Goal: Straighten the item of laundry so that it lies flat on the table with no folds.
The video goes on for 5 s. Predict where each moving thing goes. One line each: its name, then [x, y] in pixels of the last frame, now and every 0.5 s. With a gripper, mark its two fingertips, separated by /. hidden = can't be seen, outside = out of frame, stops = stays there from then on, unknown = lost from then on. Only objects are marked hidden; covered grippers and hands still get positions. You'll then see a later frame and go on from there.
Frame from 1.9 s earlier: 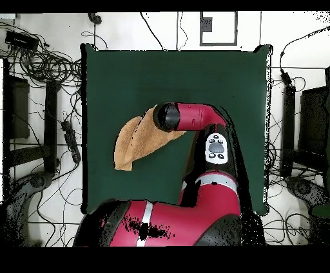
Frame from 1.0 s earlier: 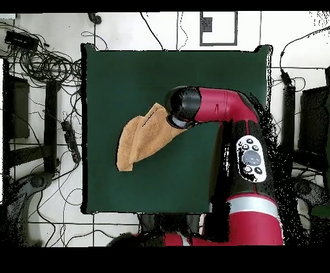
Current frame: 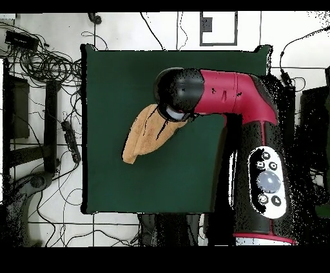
orange towel: [154, 128] [153, 127] [150, 125] [151, 124] [152, 125] [155, 127] [156, 129] [156, 128] [156, 127] [157, 126] [161, 128]
gripper: [188, 106]/[188, 106] [187, 105]/[187, 105] [183, 103]/[183, 103] [188, 108]/[188, 108] [176, 107]/[176, 107] [173, 105]/[173, 105] [176, 120]/[176, 120] [177, 123]/[177, 123] [170, 119]/[170, 119] [167, 117]/[175, 120] [169, 114]/[180, 119]

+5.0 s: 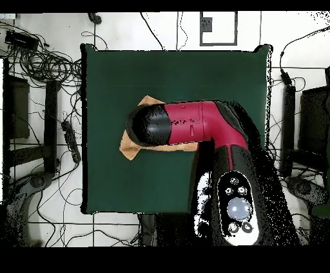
gripper: [169, 114]/[180, 119] [178, 98]/[188, 102] [183, 94]/[193, 96] [183, 92]/[193, 95] [183, 95]/[192, 98] [184, 92]/[193, 96] [181, 87]/[191, 91] [175, 81]/[185, 86] [165, 80]/[176, 85] [158, 80]/[168, 85] [152, 84]/[162, 88]

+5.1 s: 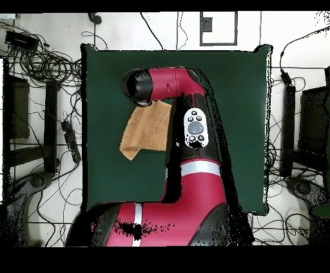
gripper: [152, 86]/[161, 90] [145, 94]/[154, 98] [143, 94]/[152, 98] [143, 91]/[152, 95] [143, 90]/[152, 94] [143, 90]/[152, 94] [143, 90]/[152, 94] [143, 91]/[152, 95] [141, 99]/[150, 103] [145, 104]/[153, 107] [159, 104]/[159, 104]

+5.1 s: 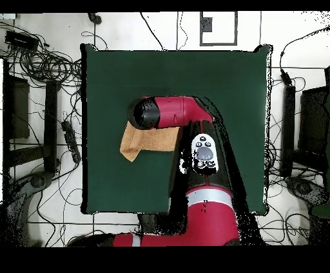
orange towel: [161, 128] [161, 128] [161, 128] [161, 128] [161, 128] [162, 126] [166, 121] [171, 117] [172, 116] [176, 112] [180, 103]
gripper: [160, 105]/[160, 105] [157, 106]/[157, 106] [148, 111]/[148, 111] [144, 111]/[144, 111] [140, 107]/[150, 111] [144, 103]/[153, 107] [159, 95]/[166, 98] [170, 92]/[170, 92] [171, 92]/[171, 92] [179, 94]/[179, 94] [190, 86]/[190, 86]

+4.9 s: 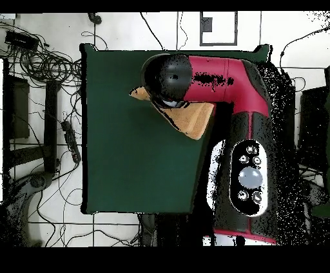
orange towel: [179, 105] [183, 99] [187, 87] [187, 85] [183, 85] [178, 85] [169, 86] [161, 89] [157, 90] [157, 93] [156, 95]
gripper: [189, 87]/[189, 87] [194, 80]/[194, 80] [200, 58]/[200, 58] [199, 55]/[199, 55] [193, 55]/[193, 55] [173, 70]/[173, 70] [149, 82]/[149, 82] [143, 89]/[143, 89] [142, 91]/[142, 91] [138, 90]/[148, 96] [143, 86]/[153, 93]

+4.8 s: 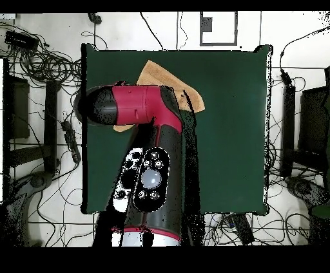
gripper: [140, 89]/[150, 96] [164, 73]/[173, 81] [207, 55]/[215, 64] [201, 53]/[209, 61] [192, 51]/[200, 58] [185, 50]/[193, 57] [175, 57]/[183, 64] [165, 67]/[173, 73] [159, 68]/[166, 73] [160, 67]/[164, 71] [162, 67]/[162, 67]

